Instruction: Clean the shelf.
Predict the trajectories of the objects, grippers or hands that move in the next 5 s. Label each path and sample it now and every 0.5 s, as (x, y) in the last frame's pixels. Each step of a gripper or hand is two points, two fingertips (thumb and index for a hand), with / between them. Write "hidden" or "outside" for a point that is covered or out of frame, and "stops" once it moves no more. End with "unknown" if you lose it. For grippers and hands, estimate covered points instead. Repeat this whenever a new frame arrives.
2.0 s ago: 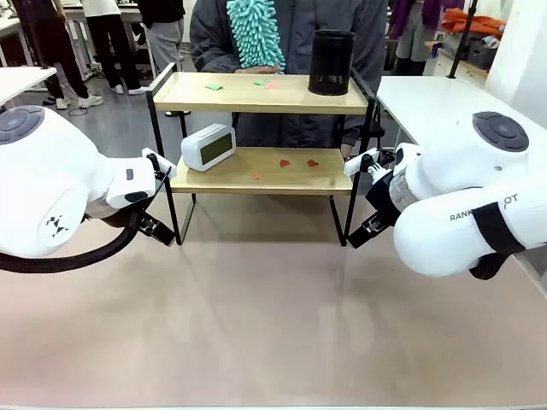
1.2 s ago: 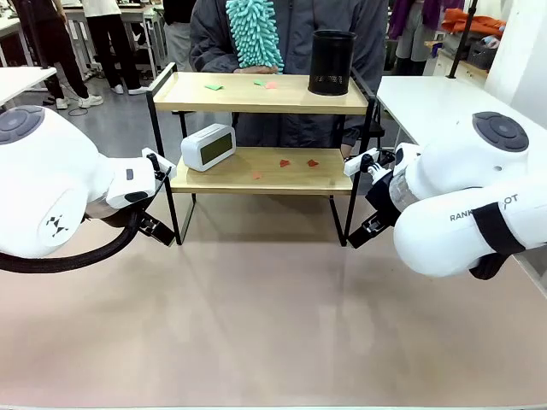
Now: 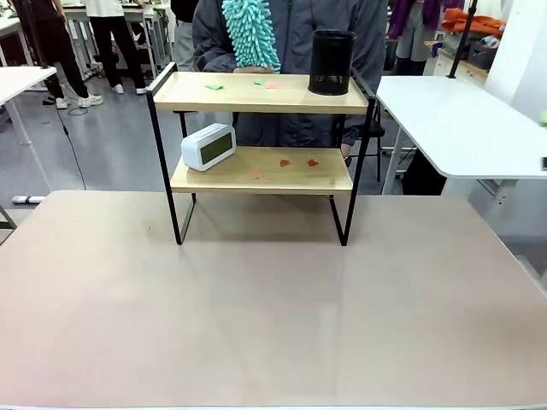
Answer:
turquoise microfiber duster: (246, 15) (243, 15) (223, 13) (121, 41) (104, 86) (106, 85) stops
hand on the left: (259, 66)/(273, 69) (256, 67)/(271, 70) (239, 64)/(252, 69) outside (154, 61)/(157, 76) (155, 58)/(158, 74) stops
robot's left gripper: outside outside outside outside outside outside outside (19, 50)/(33, 101) (55, 55)/(66, 106) (66, 62)/(75, 113) (69, 69)/(75, 103)
robot's right gripper: (533, 164)/(531, 123) outside outside stops

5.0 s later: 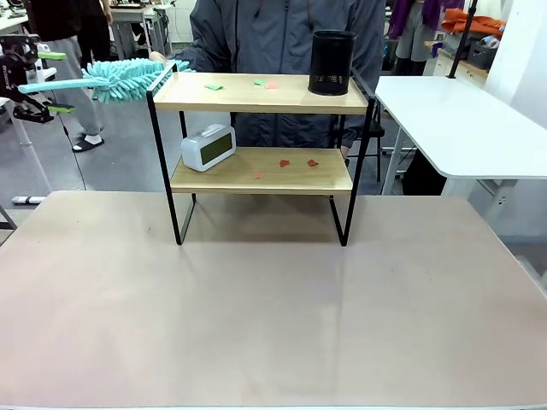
turquoise microfiber duster: (105, 80) (104, 81) (103, 79) (60, 73) (17, 67) (9, 126) (4, 162) (4, 162) (4, 161) (4, 161) (4, 116)
black mesh pen holder: (331, 62) (331, 62) (331, 62) (331, 62) (331, 62) (331, 62) (331, 62) (331, 63) (327, 46) (314, 12) (297, 2)
hand on the left: (153, 56)/(156, 72) (153, 56)/(156, 73) (151, 55)/(155, 71) outside outside outside outside outside outside (243, 152)/(237, 163) (240, 153)/(234, 163)
hand on the right: (339, 156)/(341, 165) (339, 156)/(341, 165) (339, 157)/(341, 166) (330, 155)/(333, 164) (321, 153)/(326, 162) (326, 153)/(330, 162) (329, 152)/(332, 161) (320, 111)/(339, 108) (307, 36)/(342, 24) (302, 8)/(318, 10) (286, 3)/(293, 8)
robot's left gripper: (69, 69)/(75, 103) (73, 75)/(77, 97) (77, 84)/(78, 91) (74, 83)/(75, 90) outside outside outside outside outside outside outside

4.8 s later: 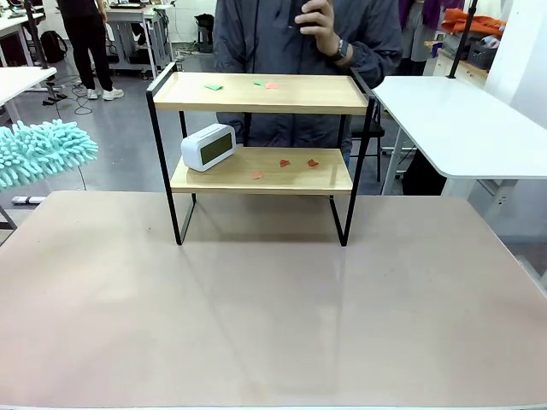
turquoise microfiber duster: (4, 161) (4, 47) (4, 0) (32, 0) (67, 2) (112, 31) (139, 56) (161, 64) (189, 72) (203, 95) (185, 98)
black mesh pen holder: (306, 2) (285, 2) (273, 1) (285, 0) (301, 0) (307, 0) (307, 0) (309, 0) stops
green paper scrap: (214, 86) (214, 86) (214, 86) (214, 86) (214, 86) (214, 86) (212, 84) (230, 85) (266, 96) (270, 179) (257, 236)
green paper scrap: (259, 83) (259, 83) (259, 83) (259, 83) (259, 83) (259, 83) (259, 83) (264, 84) (282, 91) (313, 175) (323, 250)
pink paper scrap: (271, 85) (271, 85) (271, 85) (271, 85) (271, 85) (271, 85) (271, 85) (275, 87) (292, 95) (325, 181) (337, 247)
hand on the right: (295, 3)/(302, 9) (274, 3)/(279, 8) (262, 1)/(267, 5) (274, 0)/(279, 2) (287, 1)/(291, 6) (292, 1)/(296, 8) (293, 1)/(296, 8) (294, 1)/(298, 9) (296, 2)/(299, 10) stops
robot's left gripper: outside outside outside outside outside (88, 43)/(83, 48) (124, 82)/(119, 86) (136, 84)/(130, 88) (166, 93)/(161, 97) (143, 109)/(141, 111) (103, 111)/(103, 114)

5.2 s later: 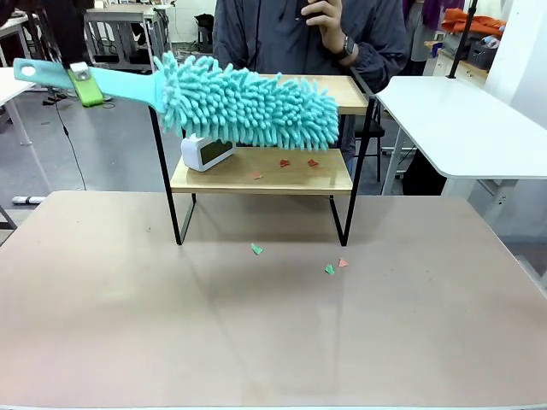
turquoise microfiber duster: (177, 96) (63, 36) (29, 43) (48, 93) (68, 144) (72, 154) (72, 154) (57, 146) (33, 132) (9, 118) (38, 170)
black mesh pen holder: (313, 0) (313, 0) (316, 13) (320, 36) (323, 58) (324, 62) stops
white digital clock: (209, 147) (209, 147) (209, 147) (209, 147) (209, 147) (209, 147) (243, 100) (266, 55) (265, 32) (265, 8) (278, 2)
hand on the right: (297, 3)/(302, 12) (299, 3)/(303, 13) (299, 11)/(311, 16) (299, 24)/(324, 23) (299, 37)/(337, 29) (240, 95)/(261, 109) (253, 89)/(258, 107) (277, 53)/(278, 62) (273, 29)/(270, 34) (268, 5)/(263, 6) (279, 0)/(273, 1)
robot's left gripper: (95, 104)/(96, 107) outside outside (36, 169)/(36, 175) (33, 167)/(32, 173) (33, 167)/(33, 173) (33, 167)/(33, 173) (33, 167)/(33, 173) (26, 165)/(26, 171) outside outside

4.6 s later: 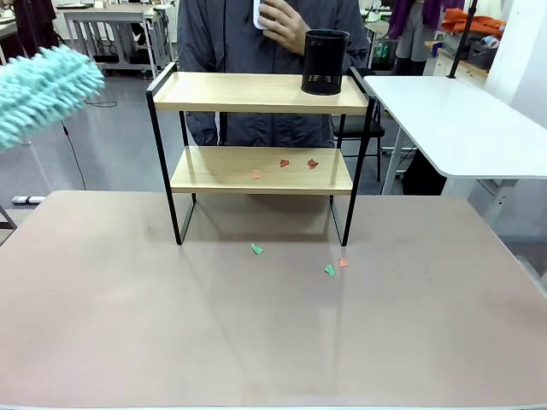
turquoise microfiber duster: (4, 115) (47, 184) (92, 215) (125, 203) (141, 200) (169, 182) (197, 163) (220, 172) (246, 181) (263, 194) (245, 205)
white digital clock: (265, 3) (281, 1) (292, 0) (292, 0) (291, 0) (291, 0) (291, 0) (291, 0) (292, 0) (294, 0) (297, 0)
pink paper scrap: (256, 175) (256, 175) (256, 175) (256, 175) hidden hidden (256, 175) (263, 177) (282, 184) (310, 221) (318, 264)
red paper scrap: (285, 163) (285, 163) (285, 163) (285, 163) (285, 163) (285, 163) (285, 163) (285, 163) (302, 169) (327, 201) (327, 236)
red paper scrap: (313, 163) (313, 163) (313, 163) (313, 163) (313, 163) (313, 163) (313, 163) (313, 163) (323, 167) (348, 203) (363, 248)
hand on the right: (267, 0)/(262, 1) (282, 0)/(276, 1) (292, 0)/(287, 1) (292, 0)/(288, 0) (291, 0)/(286, 1) (291, 0)/(287, 0) (291, 0)/(287, 0) (291, 0)/(287, 0) (292, 0)/(288, 0) (295, 0)/(291, 0) (298, 0)/(295, 0)
robot's left gripper: outside outside outside/(0, 275) (54, 253)/(55, 257) (122, 236)/(121, 240) (162, 199)/(160, 203) (188, 199)/(185, 202) (210, 210)/(206, 214) (234, 214)/(231, 217) (243, 234)/(239, 236) (198, 247)/(196, 248)

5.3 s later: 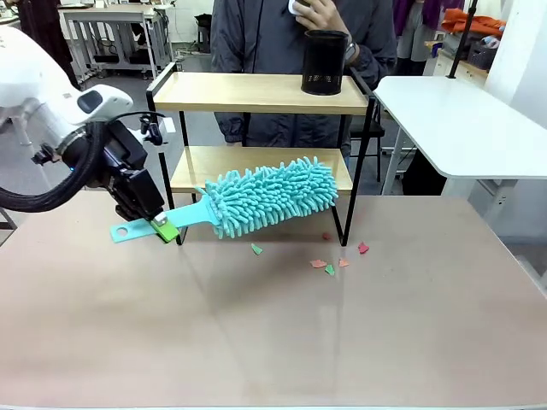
turquoise microfiber duster: (225, 204) (144, 168) (64, 132) (0, 105) (0, 117) (0, 123) (0, 123) (38, 104) (78, 167) (117, 229) (175, 289)
white digital clock: (298, 0) (292, 15) (286, 29) (275, 54) (247, 118) (232, 143) stops
hand on the right: (301, 0)/(298, 0) (300, 15)/(291, 15) (300, 29)/(284, 31) (293, 51)/(274, 55) (260, 102)/(248, 116) (237, 123)/(252, 144) (344, 152)/(346, 164) (348, 167)/(350, 177) stops
robot's left gripper: (174, 239)/(173, 241) (97, 261)/(99, 263) outside outside outside outside outside outside outside outside outside
robot's right gripper: outside outside outside outside outside outside outside (539, 185)/(545, 137) (479, 207)/(481, 164) (473, 213)/(474, 171) (366, 244)/(362, 203)

